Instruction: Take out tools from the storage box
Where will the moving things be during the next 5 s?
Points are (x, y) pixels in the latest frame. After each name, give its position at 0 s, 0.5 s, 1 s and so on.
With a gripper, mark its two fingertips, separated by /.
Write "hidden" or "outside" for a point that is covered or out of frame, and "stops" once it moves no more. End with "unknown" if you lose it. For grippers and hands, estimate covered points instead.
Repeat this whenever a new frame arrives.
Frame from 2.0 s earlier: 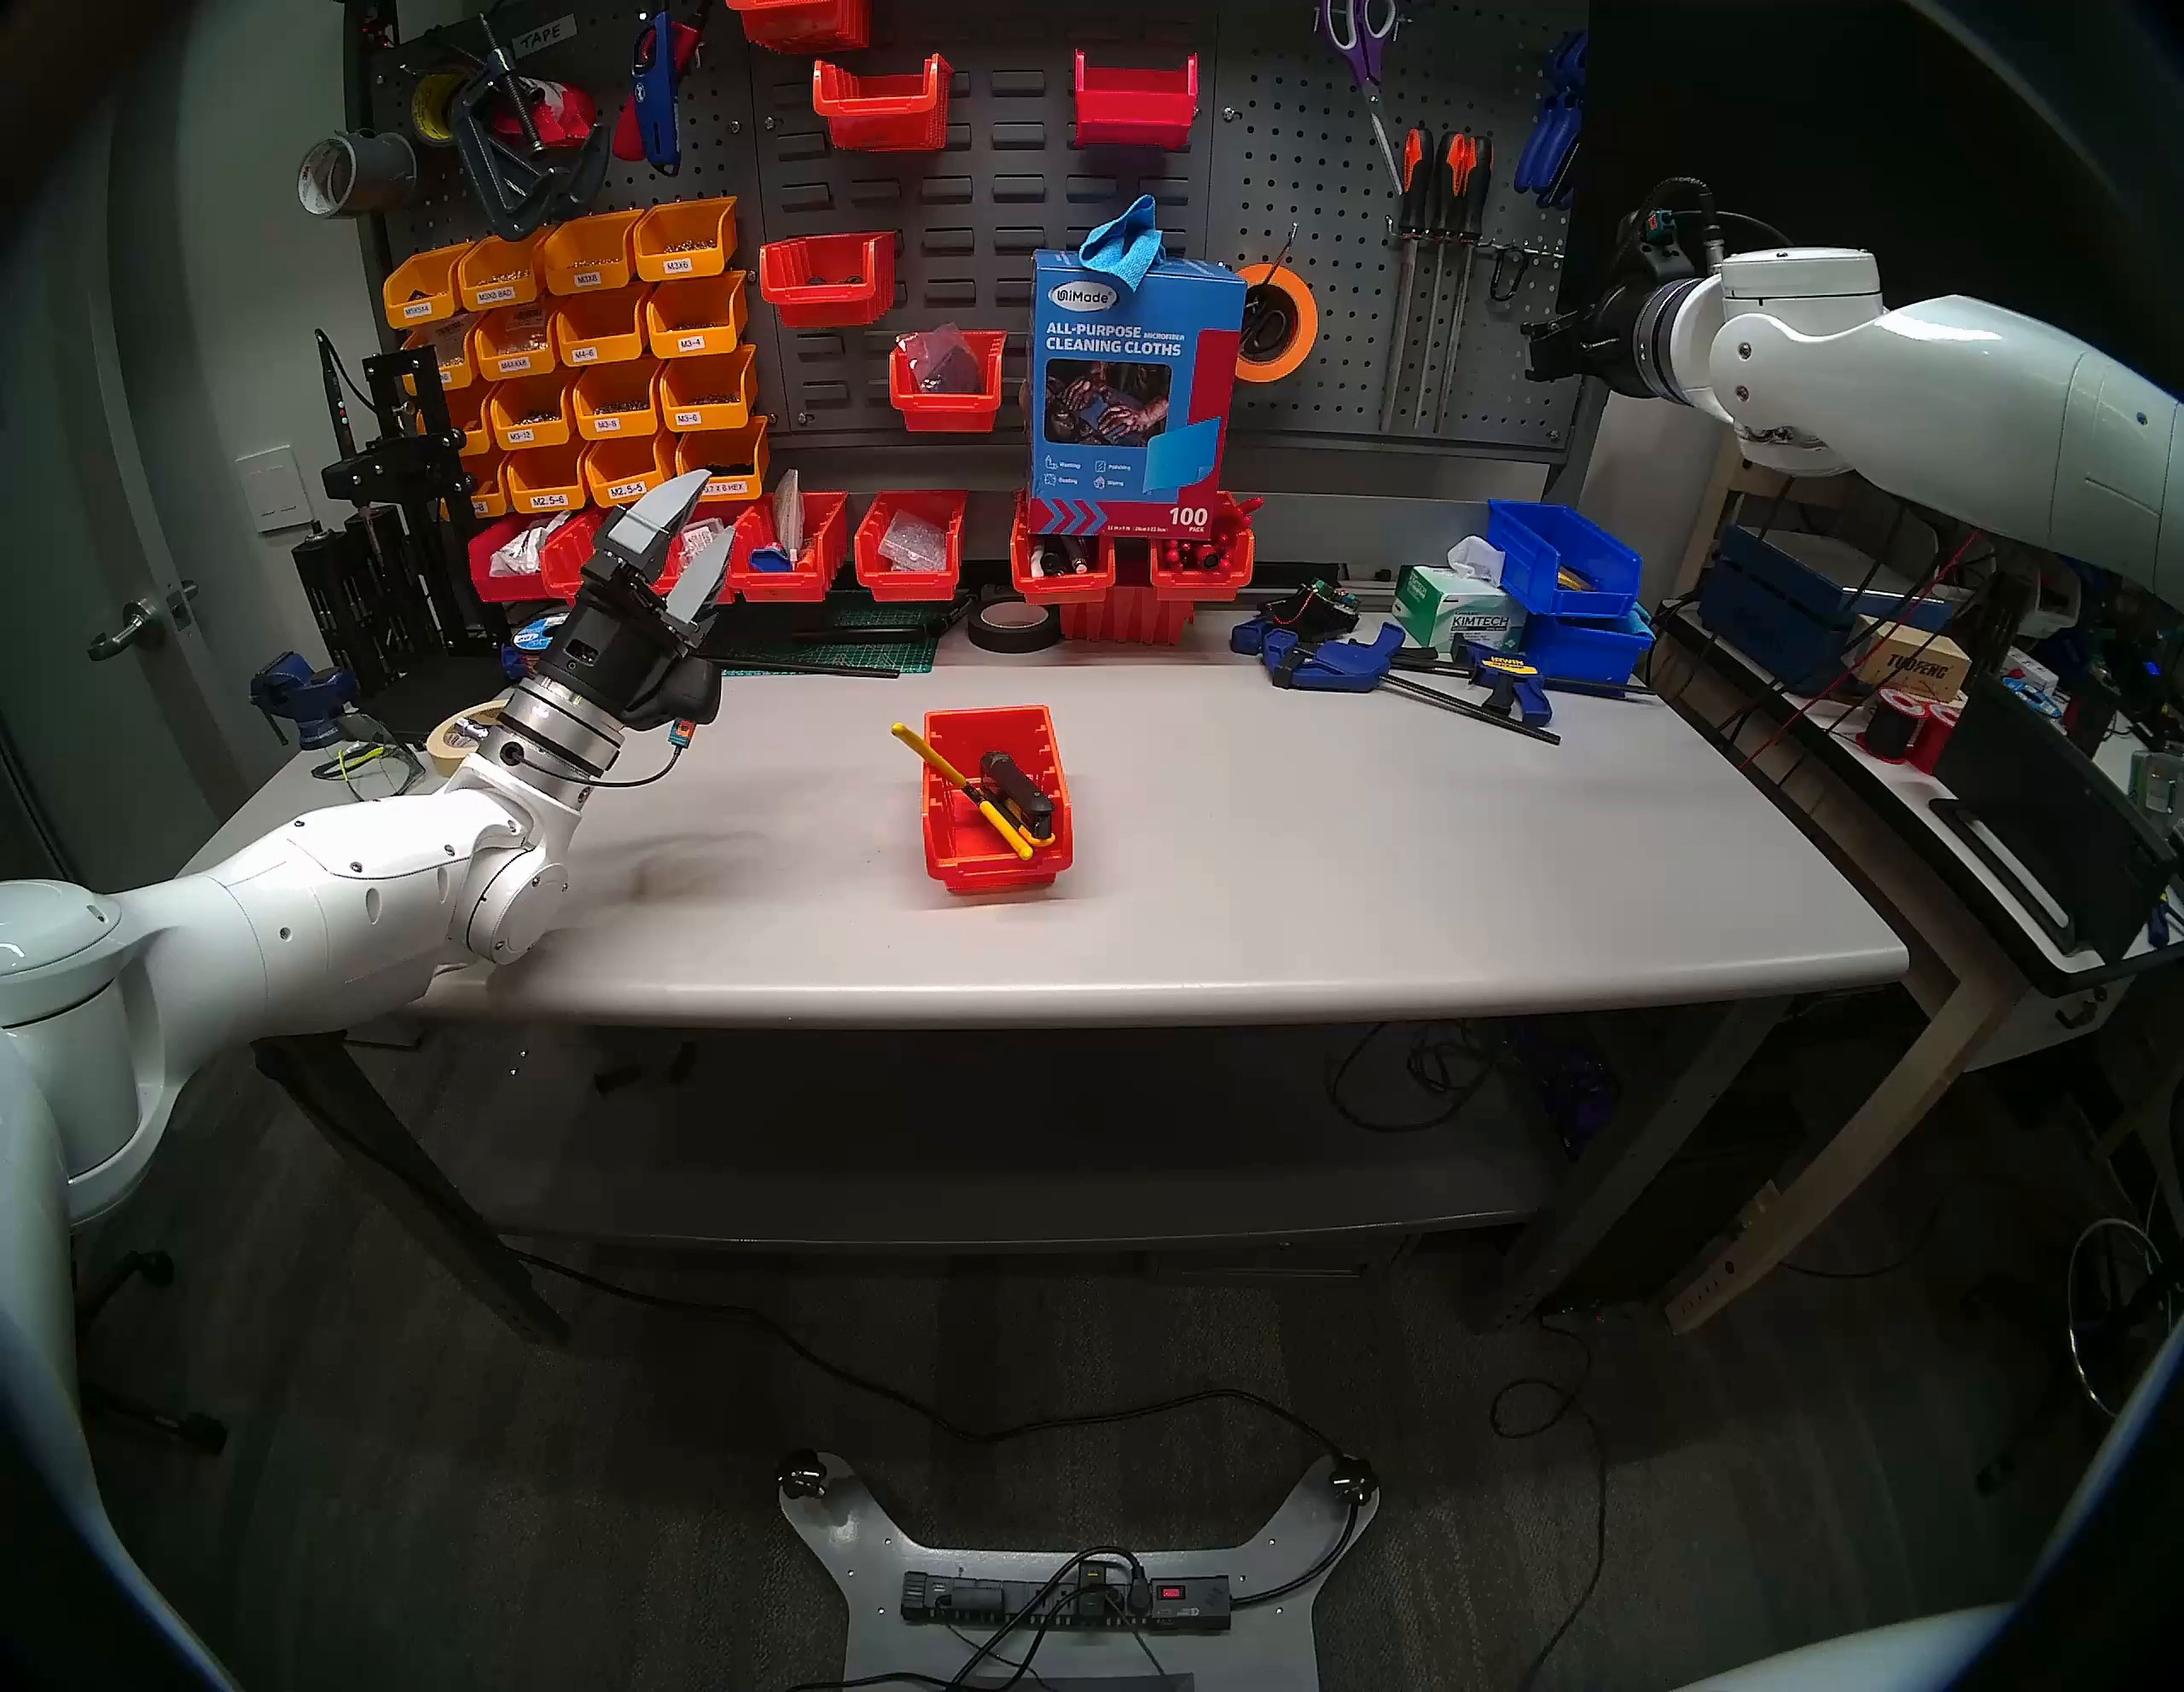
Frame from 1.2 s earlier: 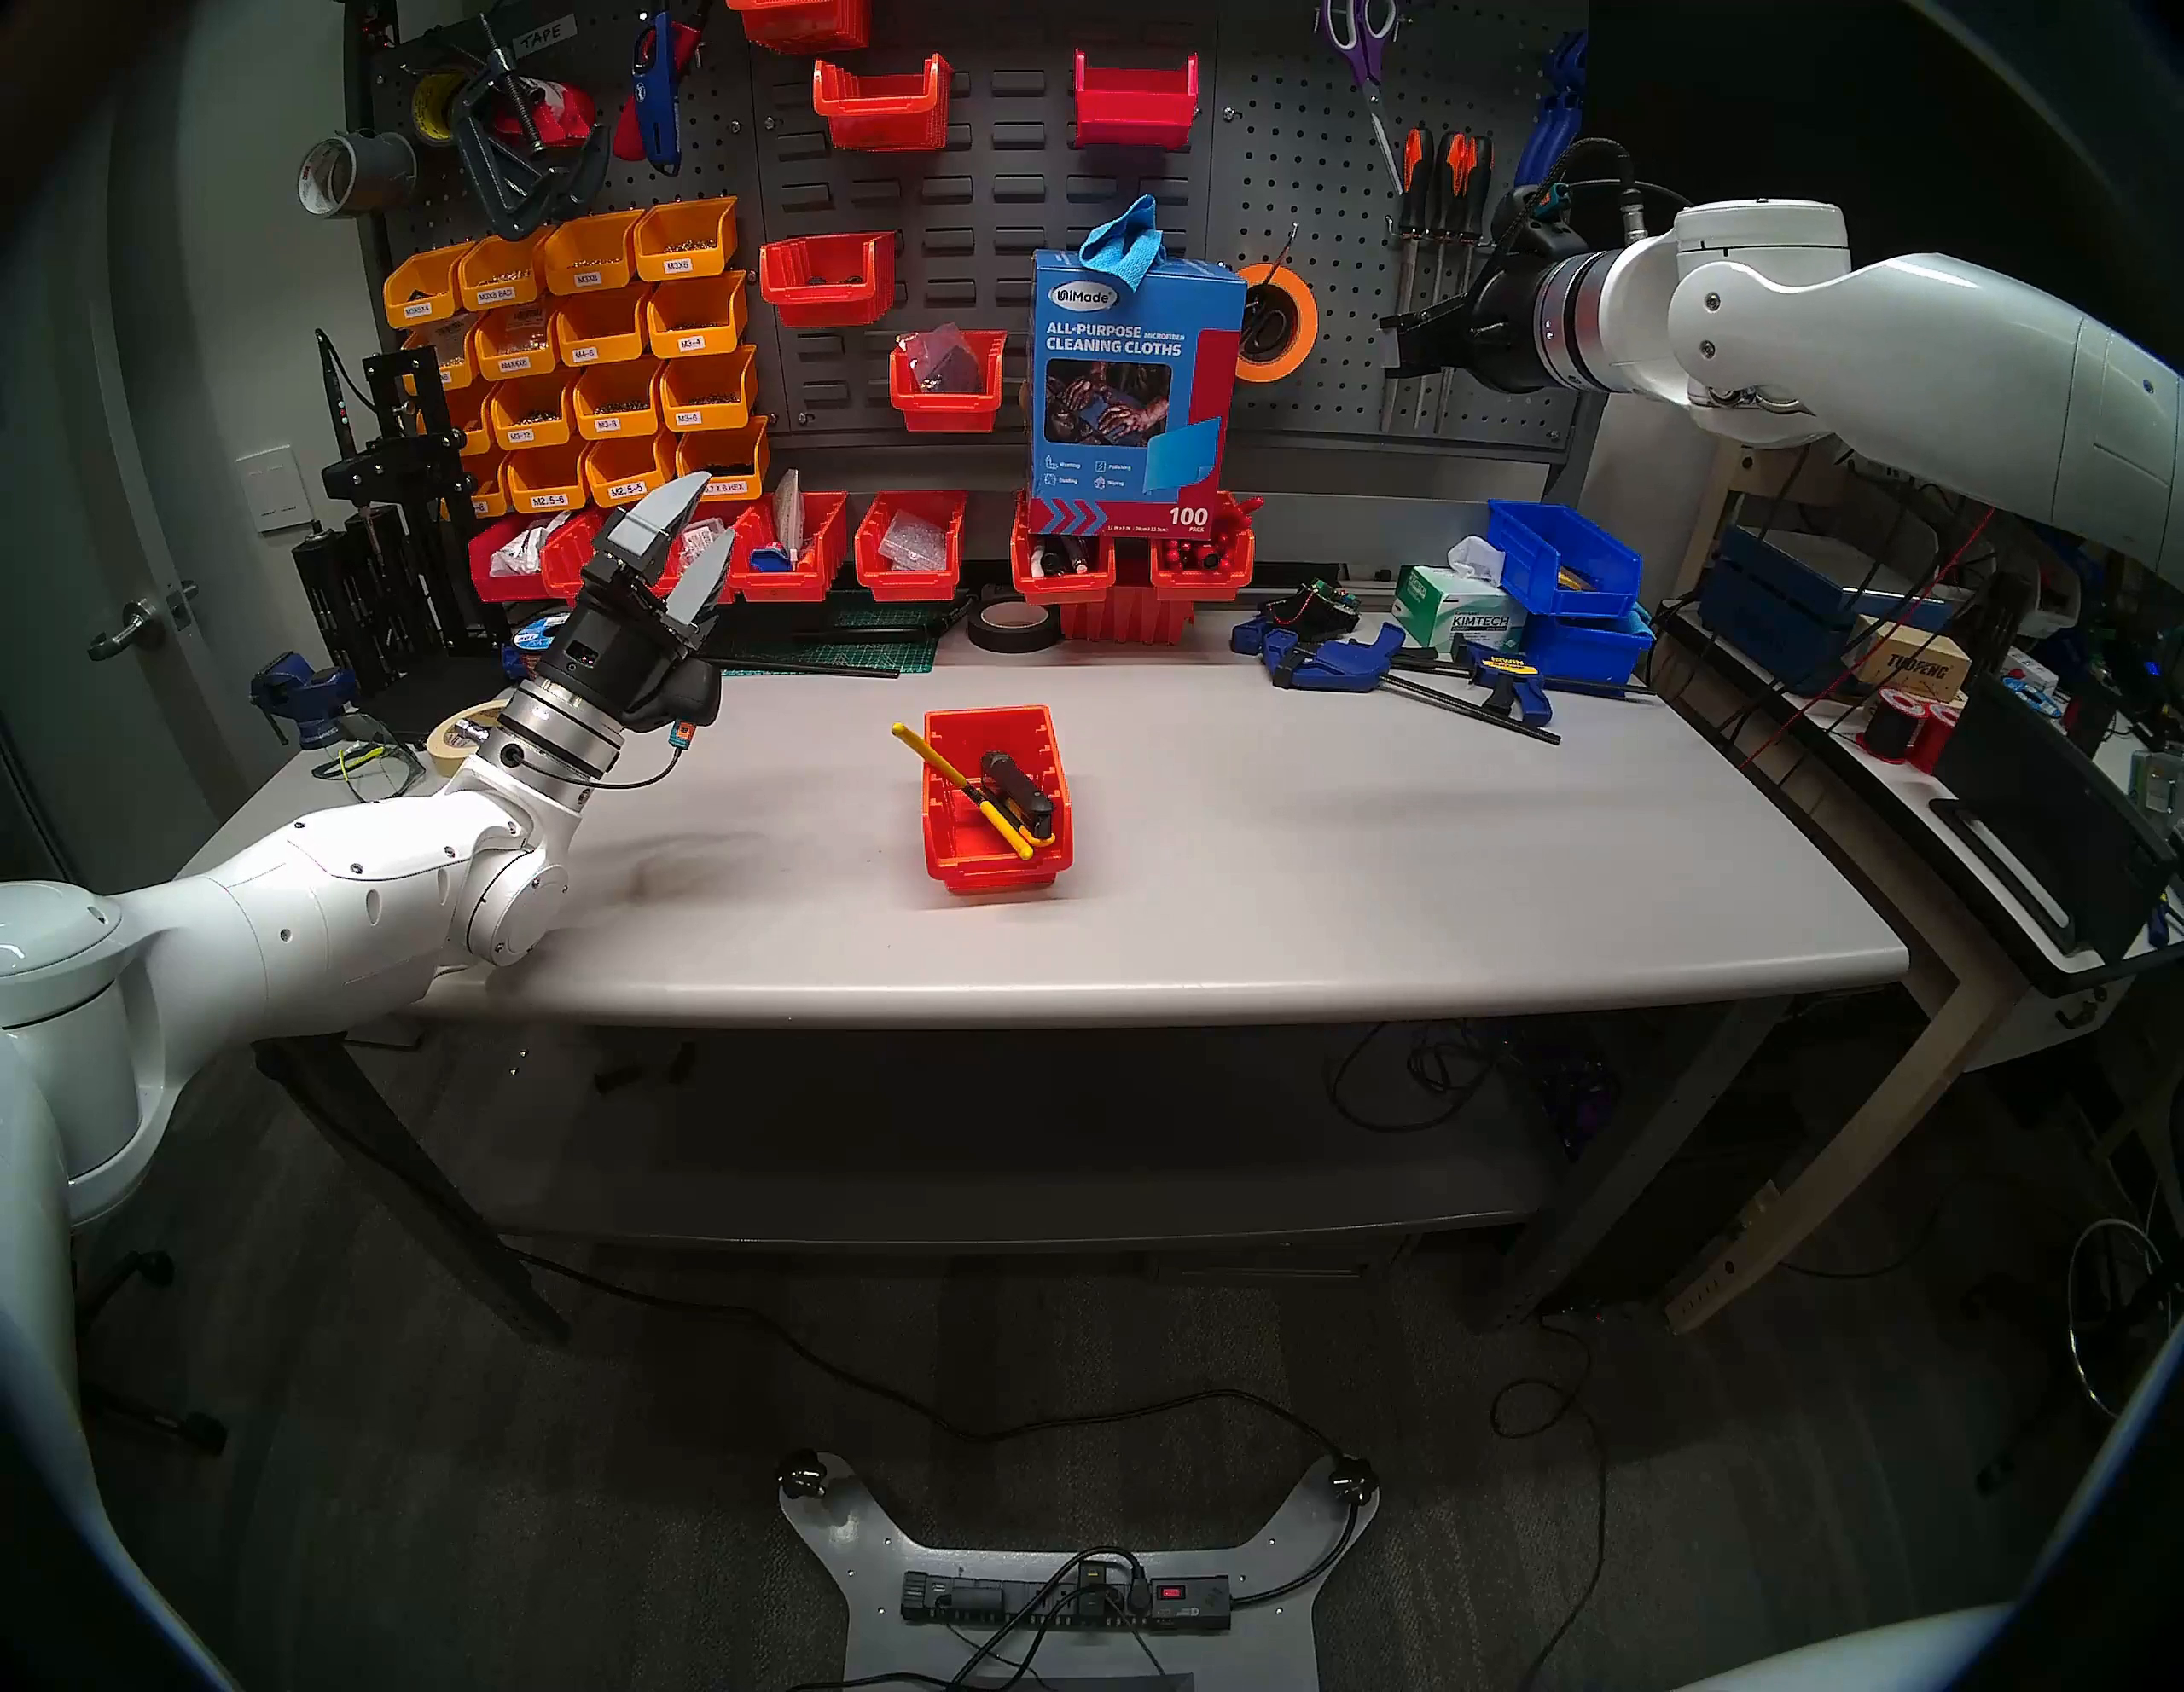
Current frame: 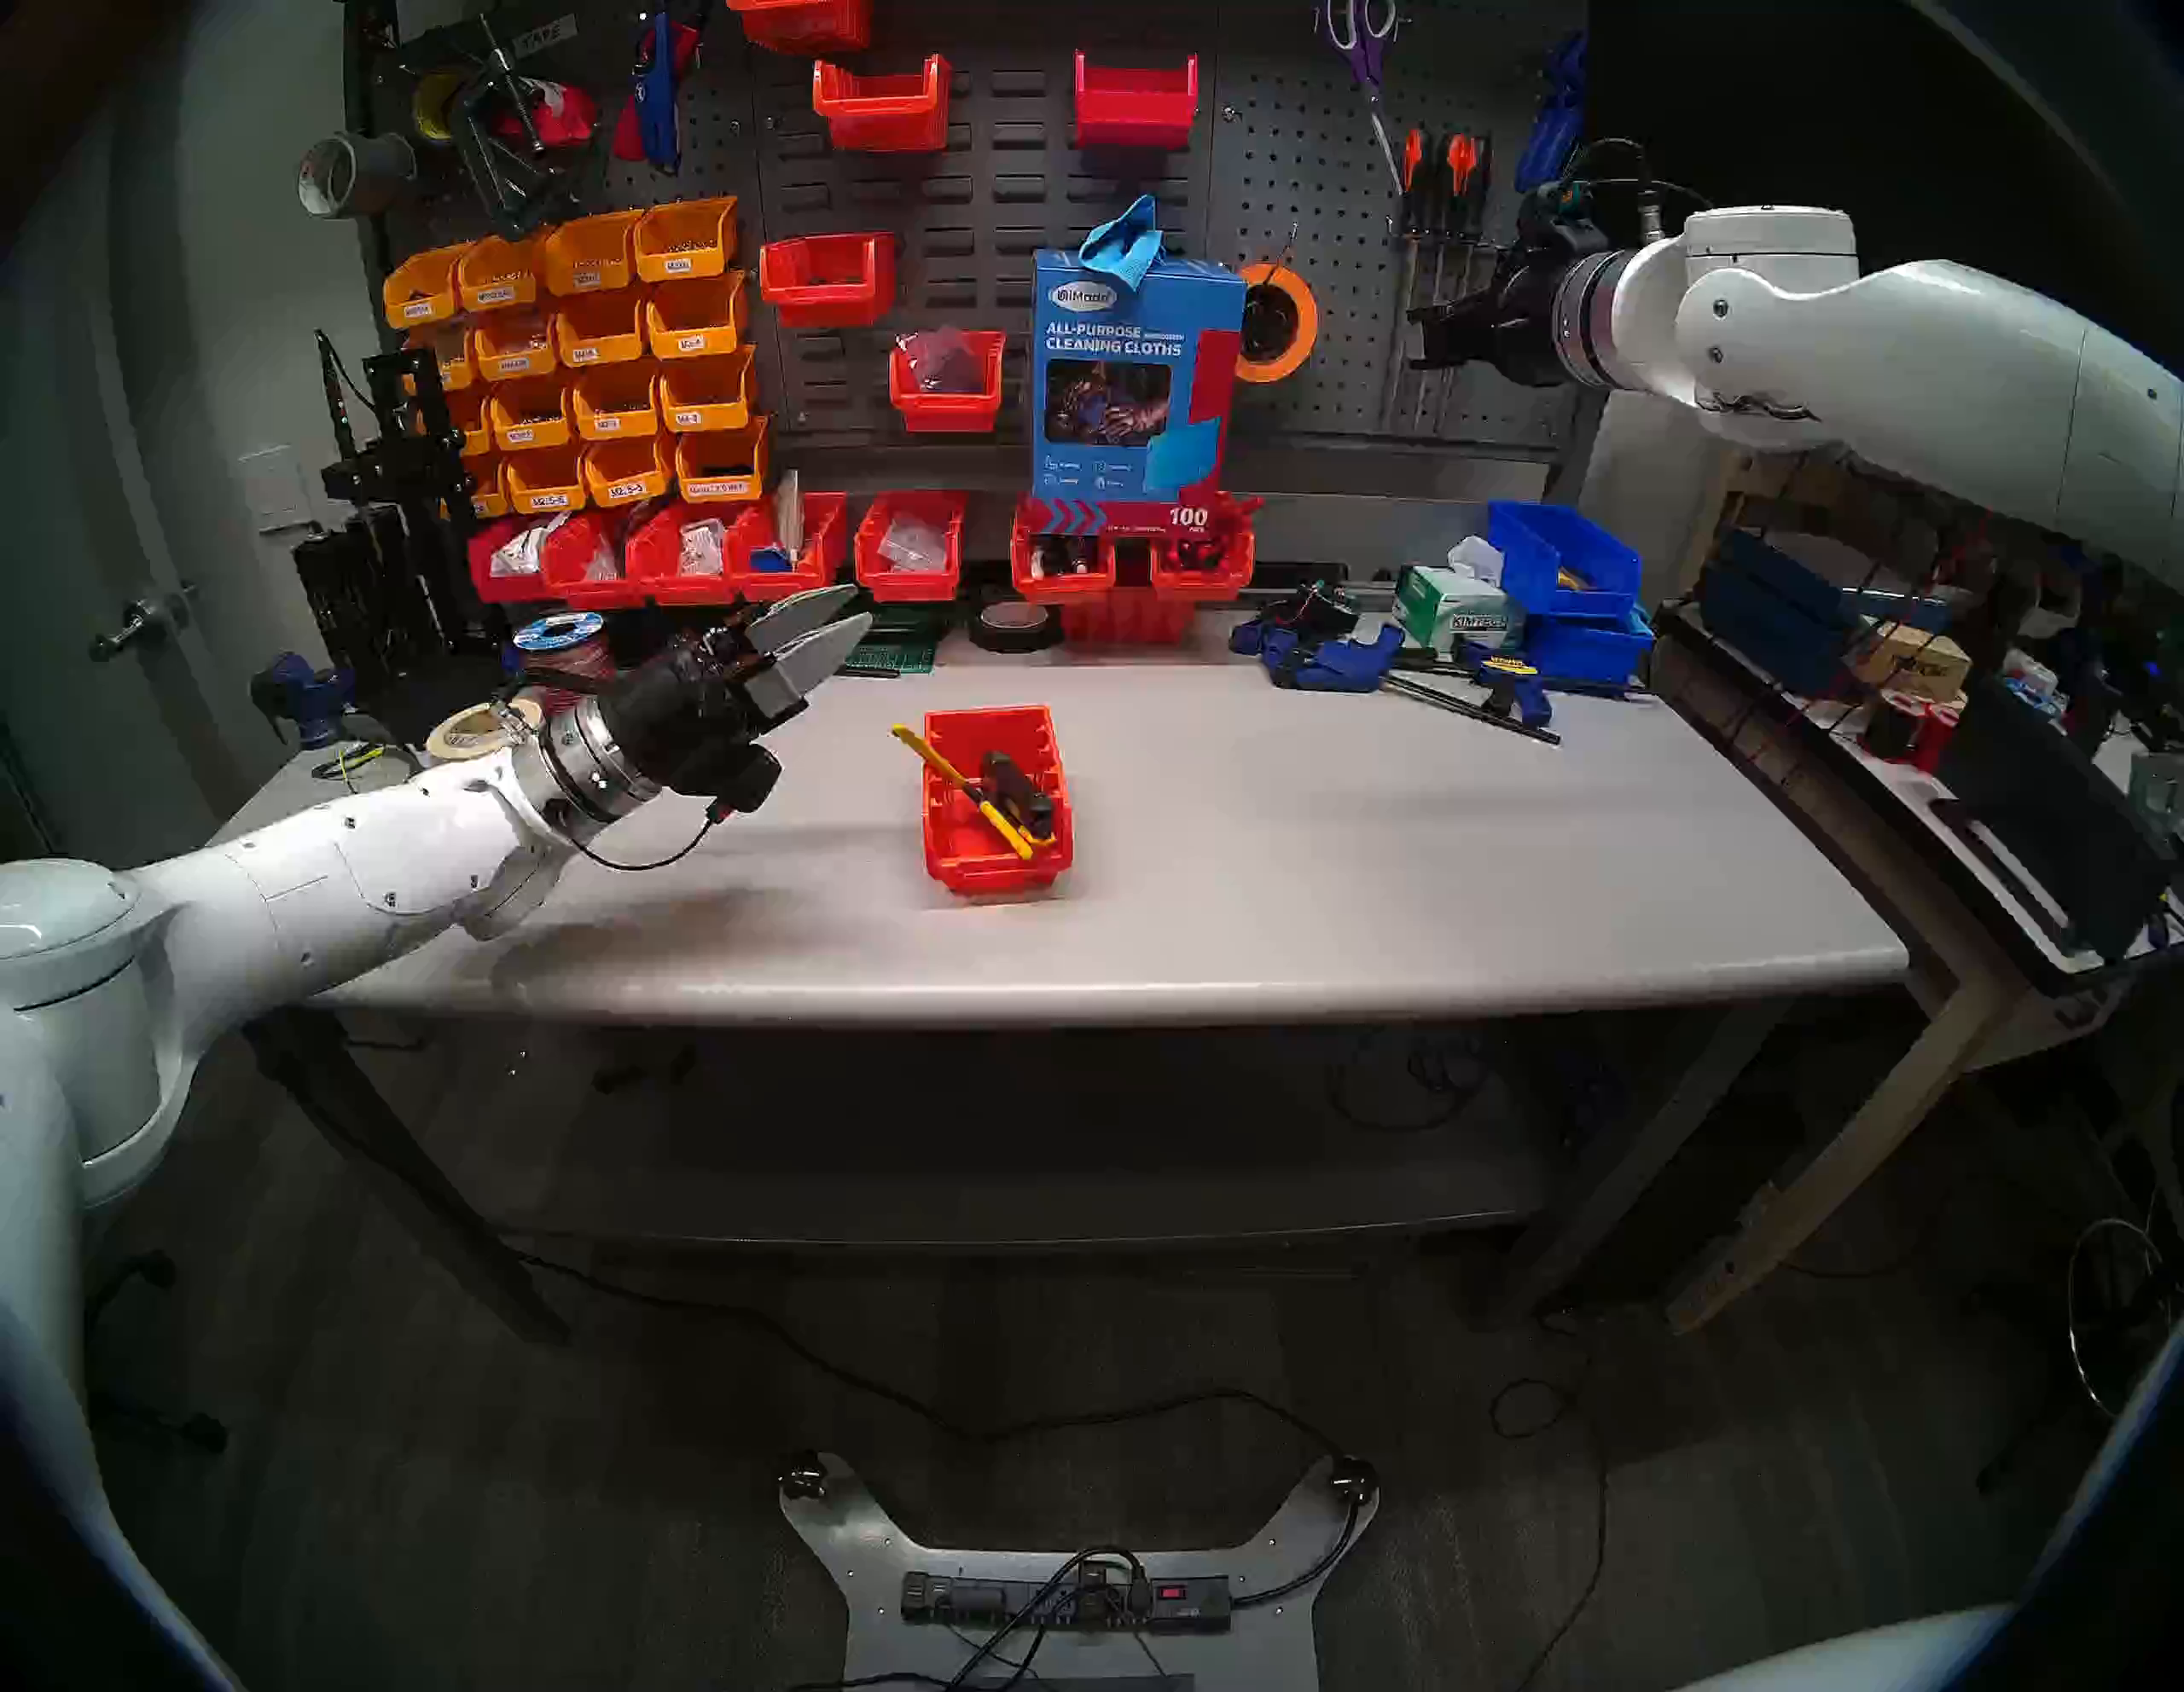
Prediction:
yellow-handled pliers: (973, 798) (973, 798) (973, 798) (973, 798) (985, 800) (990, 781) (983, 730) (938, 662) (821, 609) (738, 678) (761, 710)
robot's left gripper: (807, 641)/(800, 609) (869, 757)/(837, 702) (887, 803)/(852, 732) (889, 803)/(853, 732) (887, 788)/(863, 740) (884, 767)/(879, 758) (900, 679)/(898, 677) (864, 606)/(862, 604) (734, 538)/(732, 537) (657, 615)/(654, 613) (719, 673)/(717, 671)

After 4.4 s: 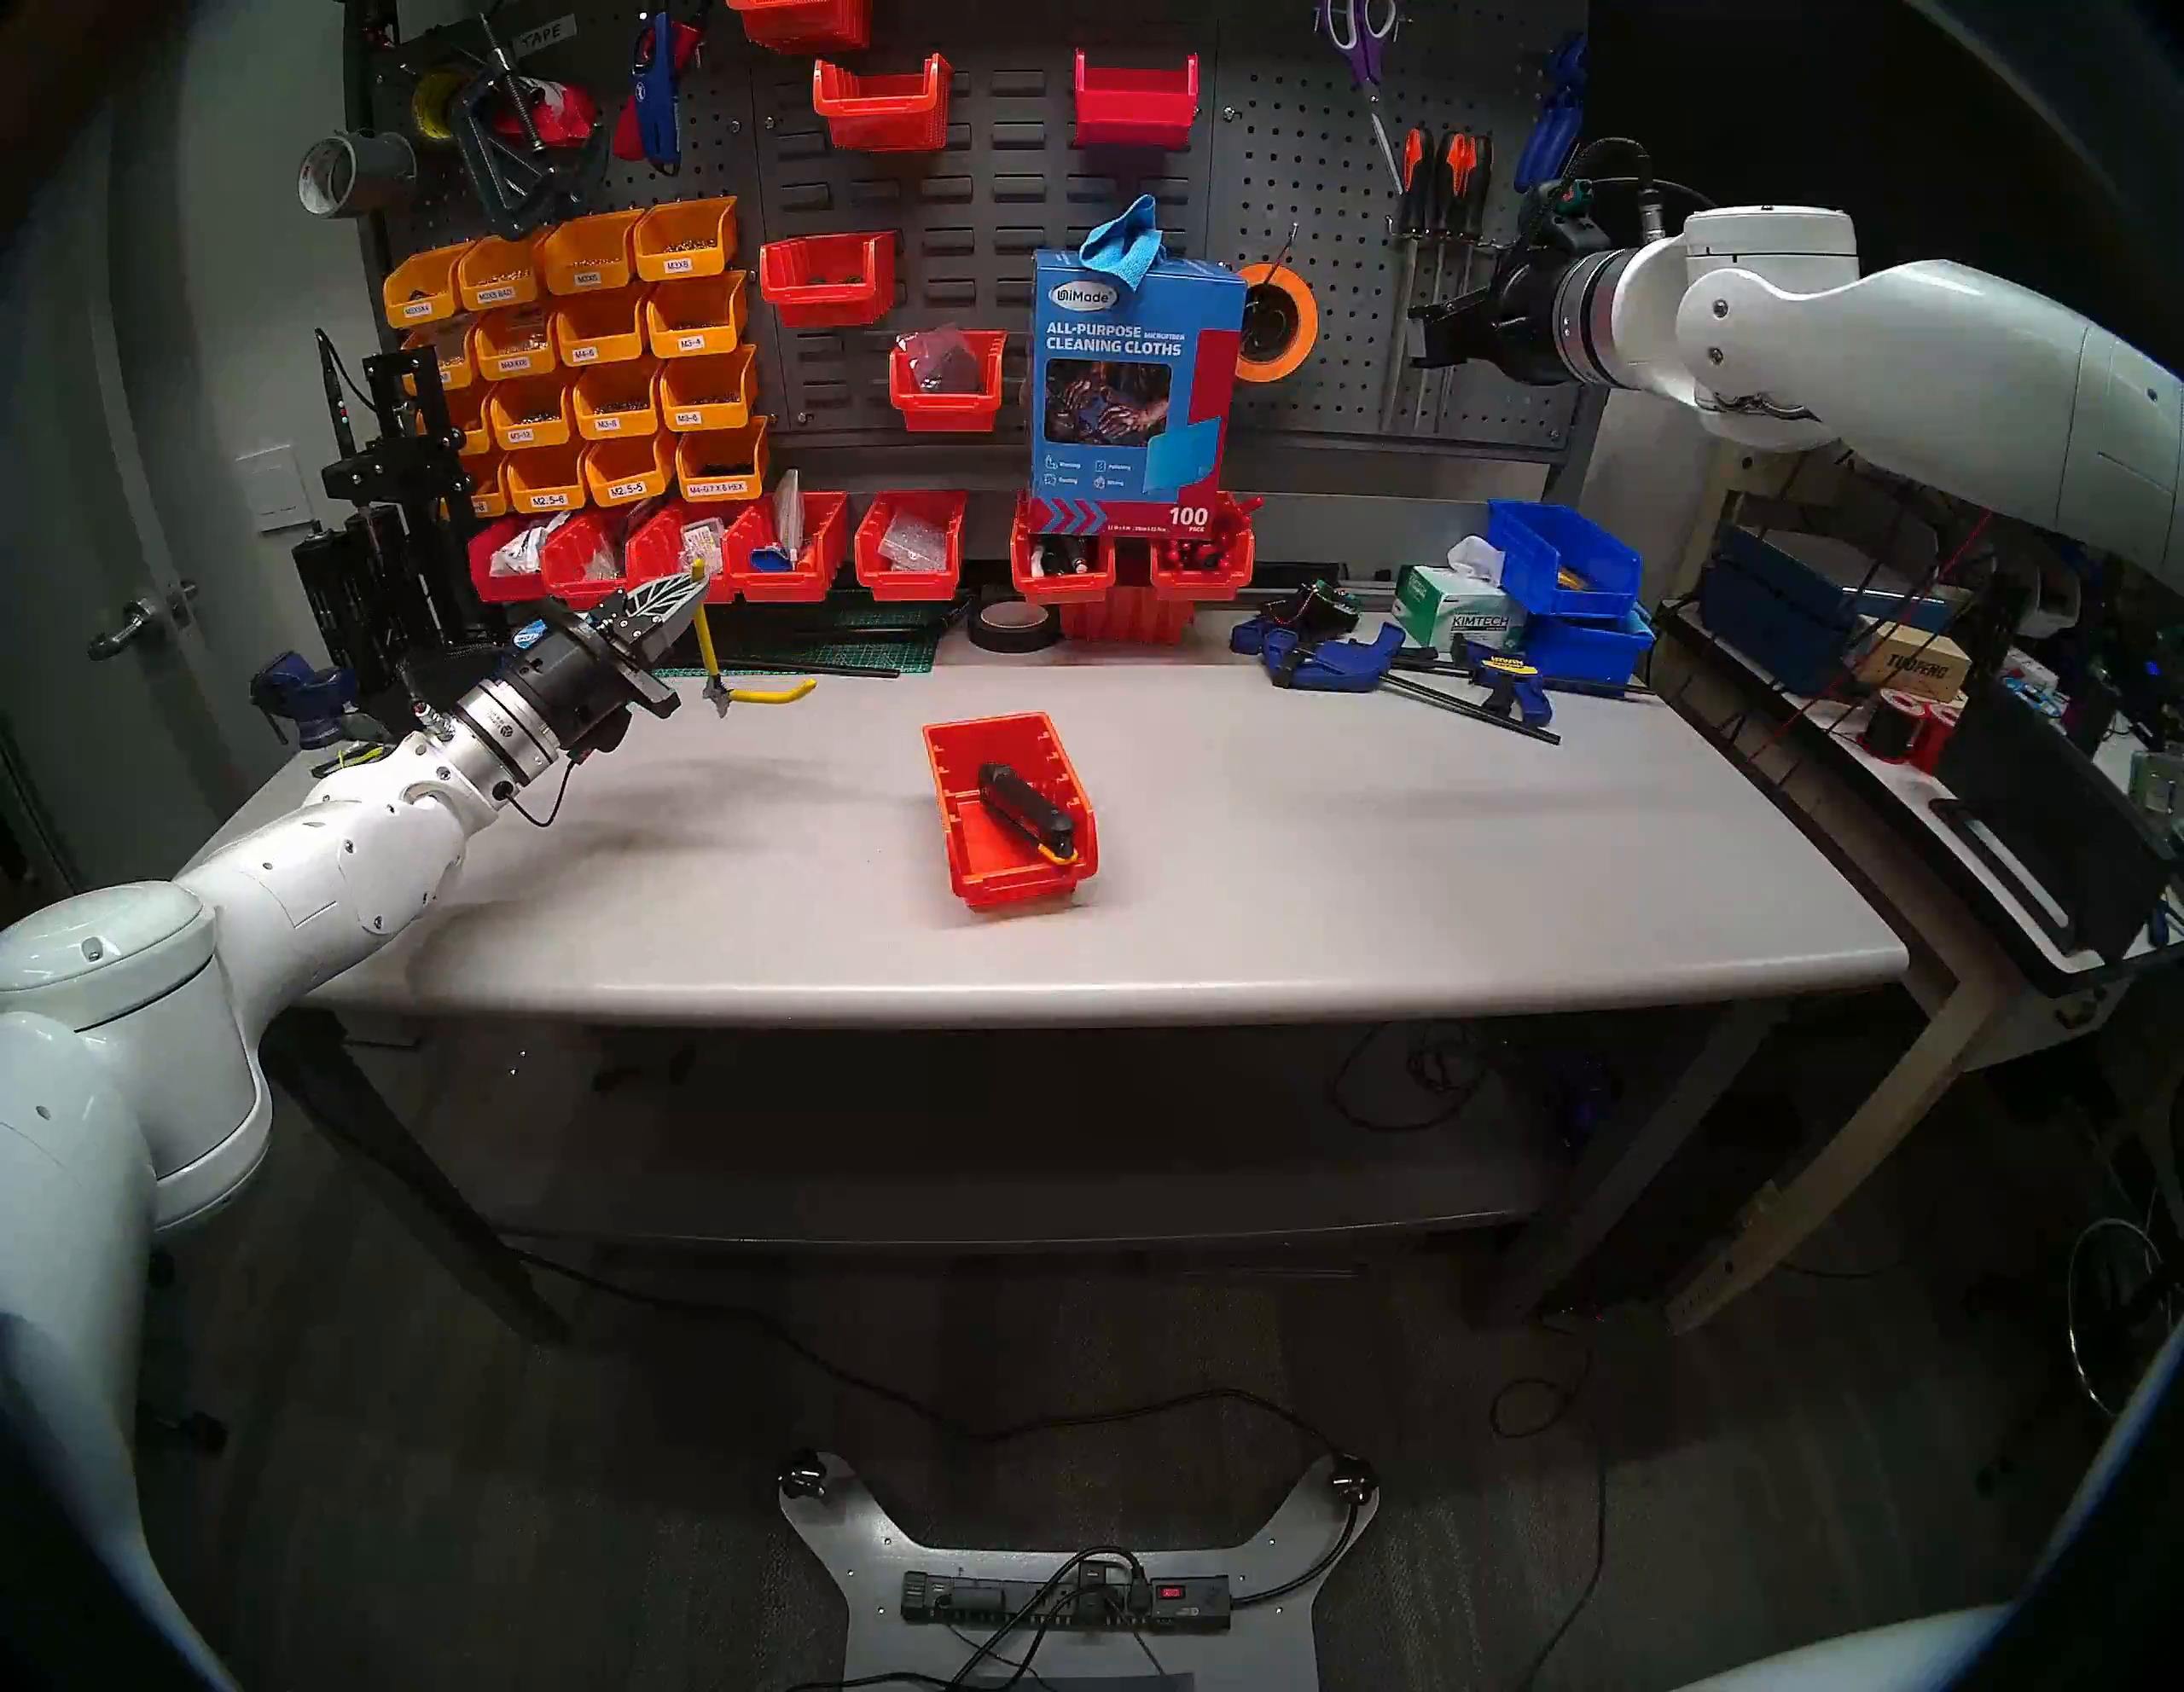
yellow-handled pliers: (734, 672) (756, 704) (779, 736) (802, 767) stops
robot's left gripper: (664, 599)/(661, 597) (704, 666)/(702, 664) (756, 711)/(751, 703) (764, 716)/(719, 654) (735, 514)/(682, 480) (655, 485)/(600, 468) (640, 486)/(584, 473) stops
robot's right gripper: (1553, 312)/(1450, 326) (1553, 312)/(1450, 326) (1553, 312)/(1450, 326) (1552, 312)/(1449, 326) (1552, 312)/(1450, 326) (1552, 312)/(1449, 326) (1471, 273)/(1370, 293) (1248, 292)/(1154, 322) (1153, 384)/(1066, 424) (1174, 554)/(1101, 612) (1209, 603)/(1140, 668)

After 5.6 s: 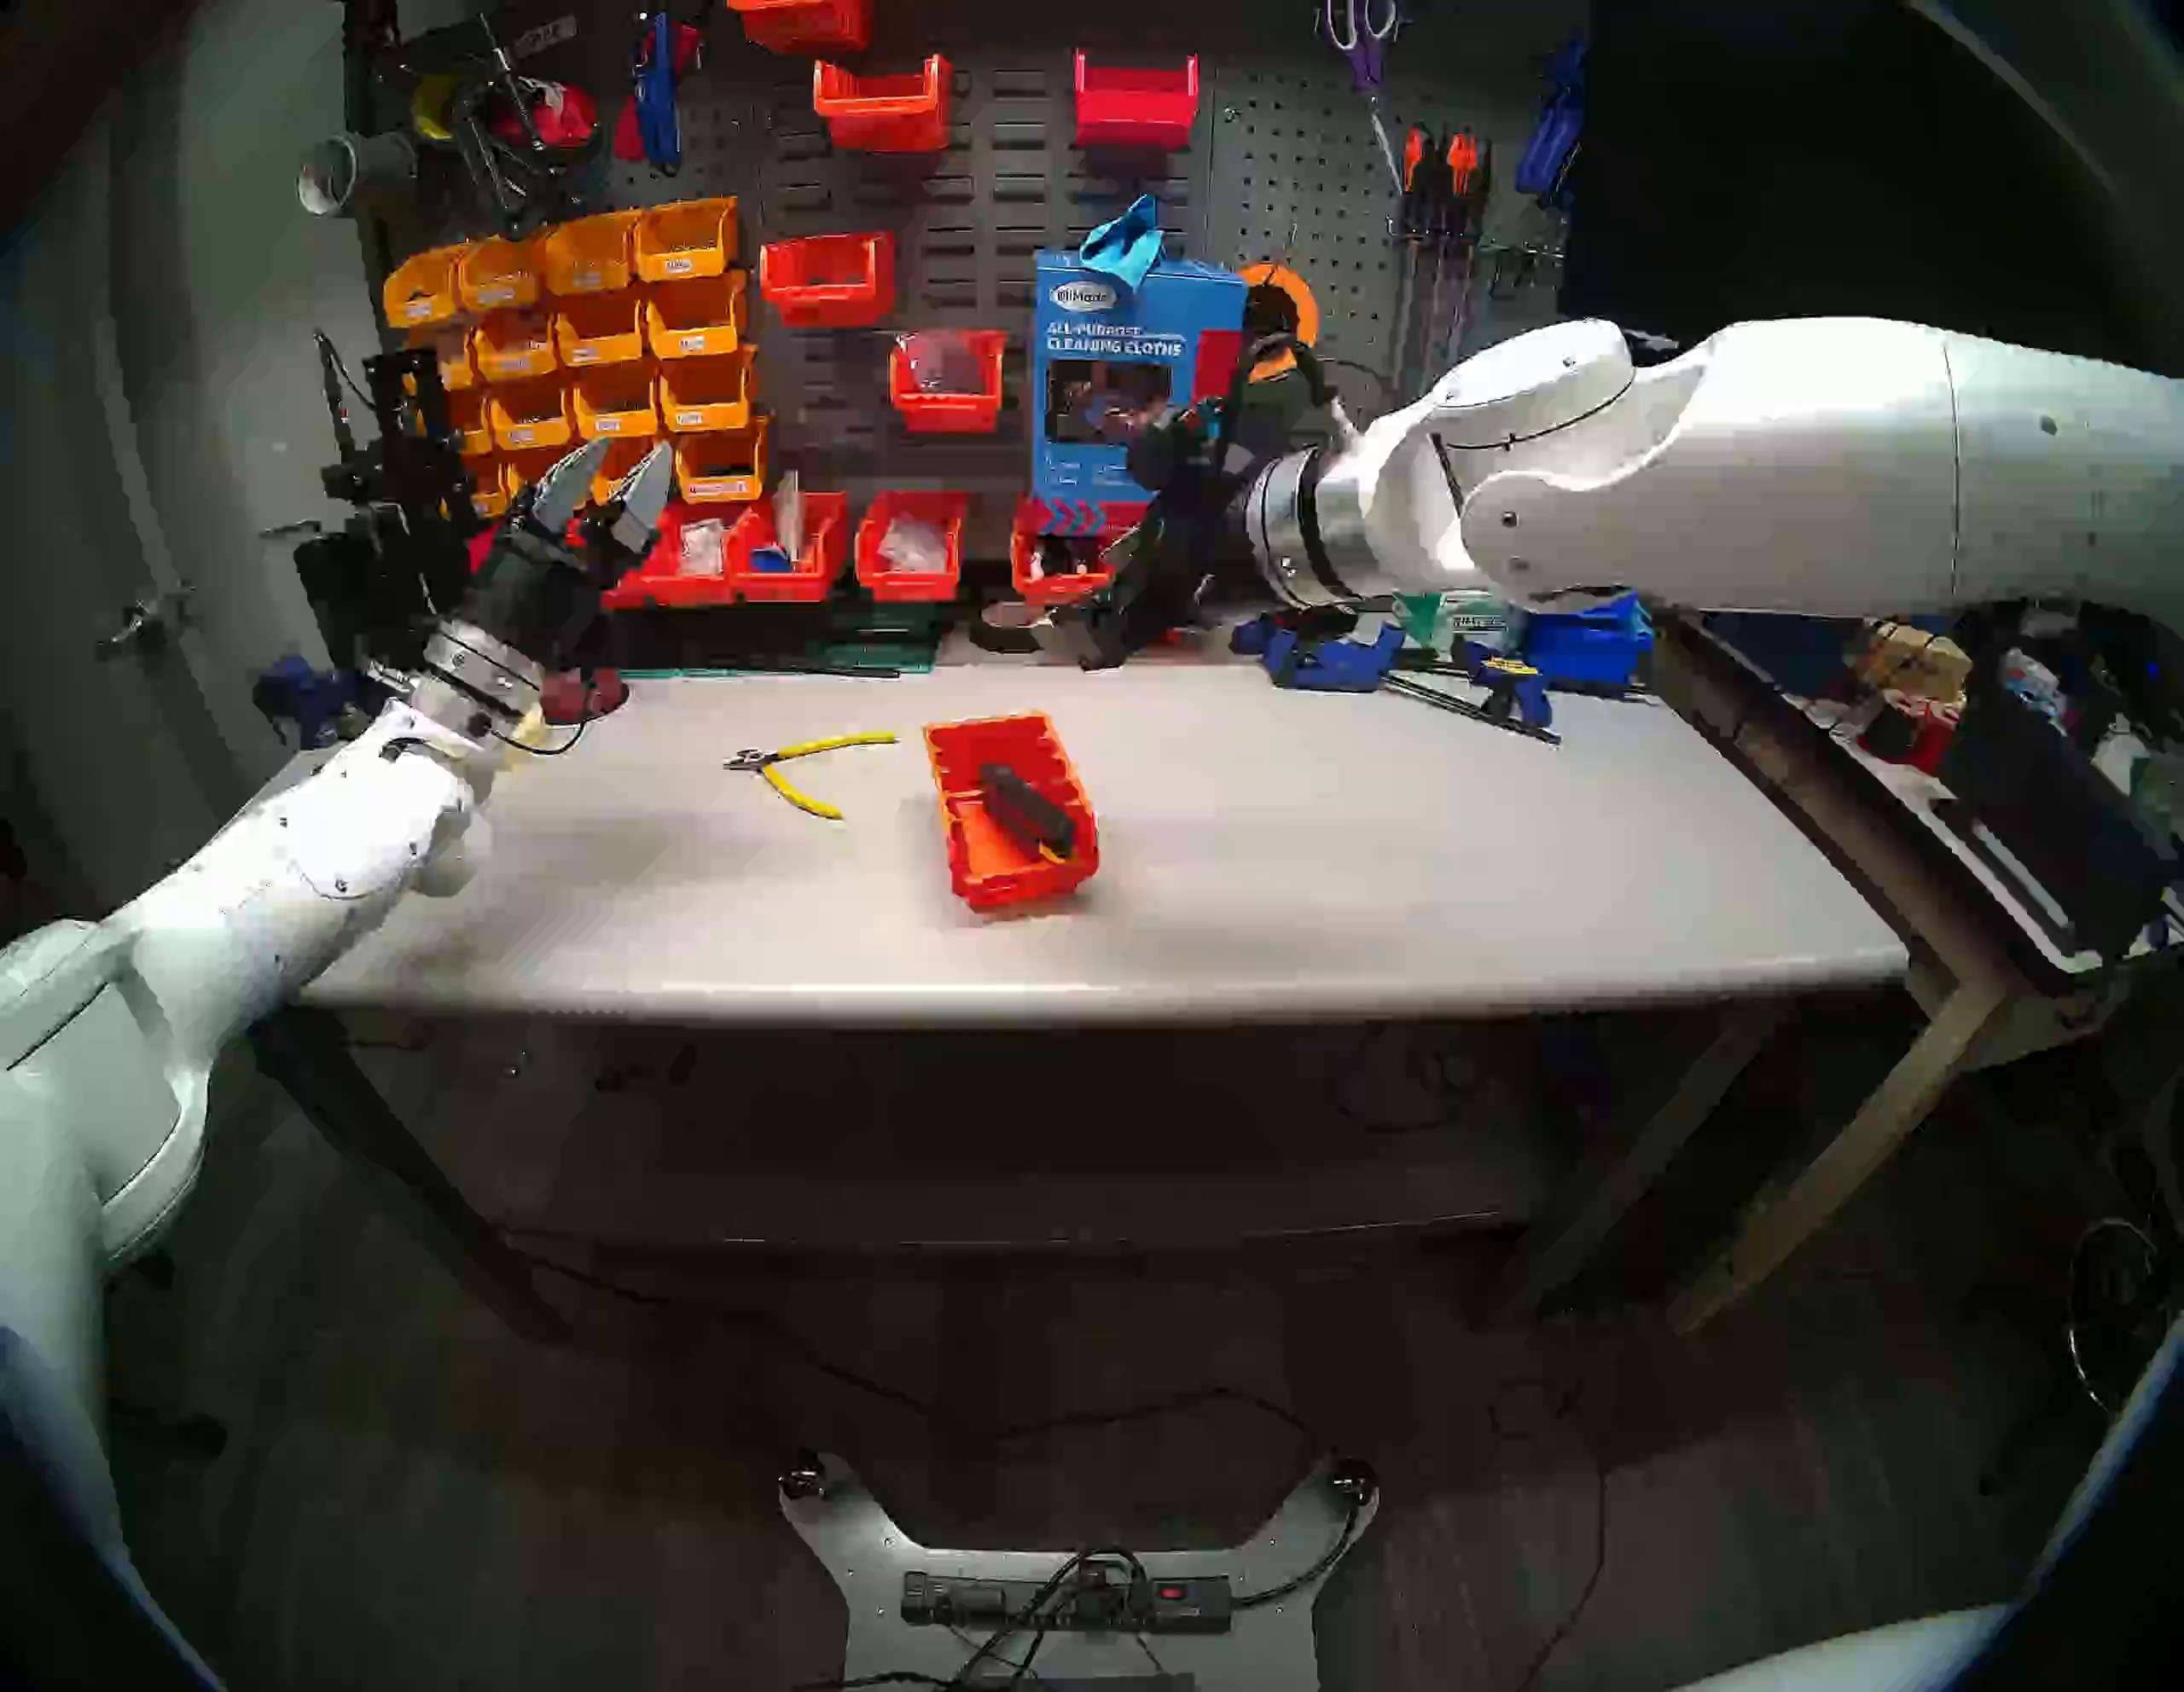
robot's right gripper: (1149, 546)/(1081, 613) (1116, 565)/(1054, 636) (1097, 624)/(1044, 700) (1117, 683)/(1071, 764) (1095, 646)/(1049, 728) (1052, 676)/(1010, 762) (1052, 692)/(1011, 779) (1073, 675)/(1029, 757) (1066, 690)/(1024, 773) (1078, 702)/(1042, 787) (1050, 744)/(1020, 831)

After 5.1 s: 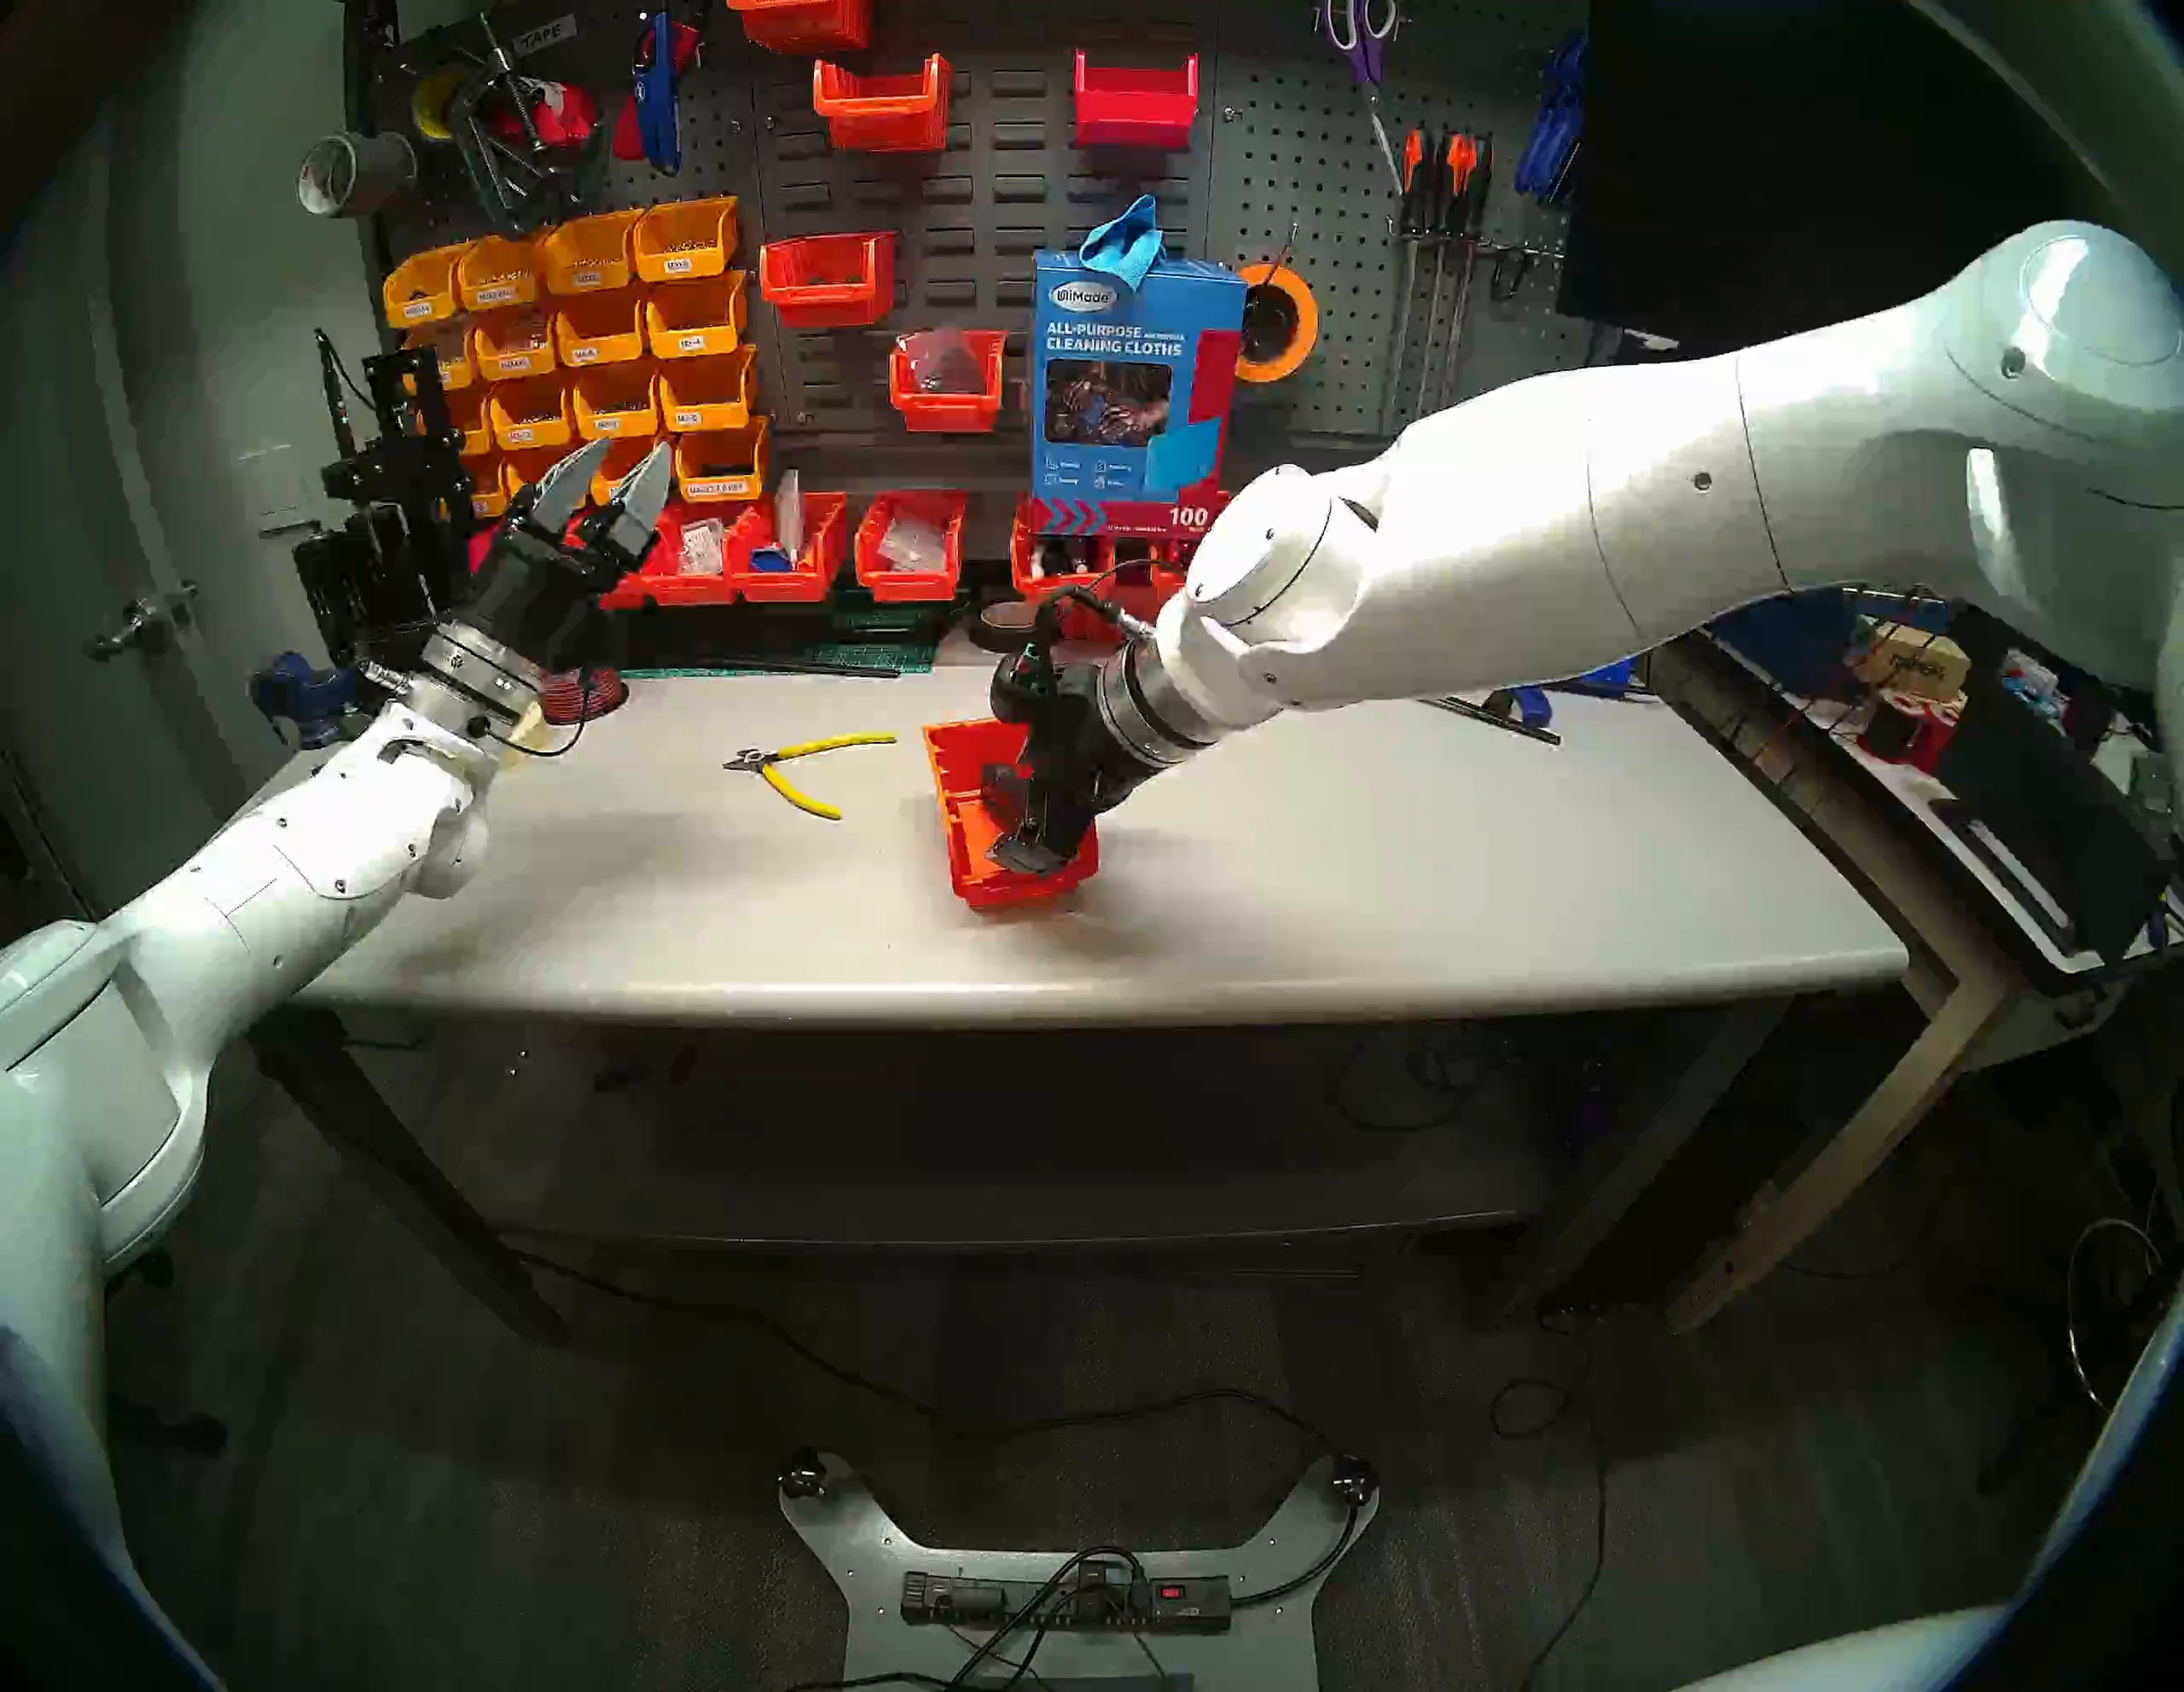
black and orange utility knife: (1027, 812) (1024, 819) (1017, 822) (1017, 822) (1017, 822) (1017, 822) (1016, 822) (1012, 827) (1007, 839) (1001, 822) (991, 765)
red plastic storage bin: (1010, 815) (1003, 822) (1000, 826) (1000, 826) (1000, 826) (1000, 826) (998, 824) (993, 831) (986, 853) (982, 845) (979, 827)
robot's right gripper: (1047, 745)/(1018, 833) (1010, 747)/(994, 843) (986, 740)/(975, 840) (1020, 745)/(985, 836) (1014, 749)/(975, 837) (1012, 733)/(980, 819) (1023, 752)/(992, 835) (1019, 763)/(988, 844) (998, 799)/(980, 857) (987, 814)/(983, 830) (978, 743)/(975, 760)

